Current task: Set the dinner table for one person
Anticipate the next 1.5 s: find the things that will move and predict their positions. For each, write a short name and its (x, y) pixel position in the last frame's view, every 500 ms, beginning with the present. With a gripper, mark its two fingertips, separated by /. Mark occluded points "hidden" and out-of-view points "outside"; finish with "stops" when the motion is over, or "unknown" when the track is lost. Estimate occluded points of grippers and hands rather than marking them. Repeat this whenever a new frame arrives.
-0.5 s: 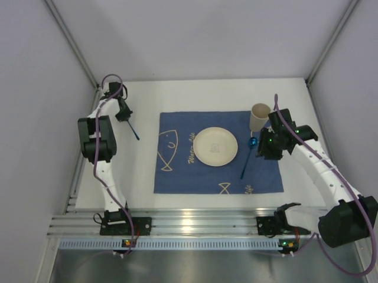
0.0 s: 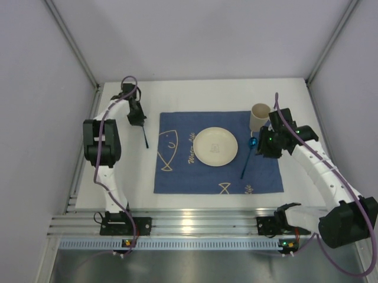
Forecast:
blue metallic fork: (144, 130) (164, 145) (178, 157) (182, 162)
robot's left gripper: (143, 125)/(143, 125) (169, 127)/(169, 127) (179, 151)/(179, 151) (171, 149)/(190, 146)
robot's right gripper: (256, 153)/(264, 155) (257, 156)/(265, 158) (261, 159)/(268, 161) (254, 159)/(273, 163)

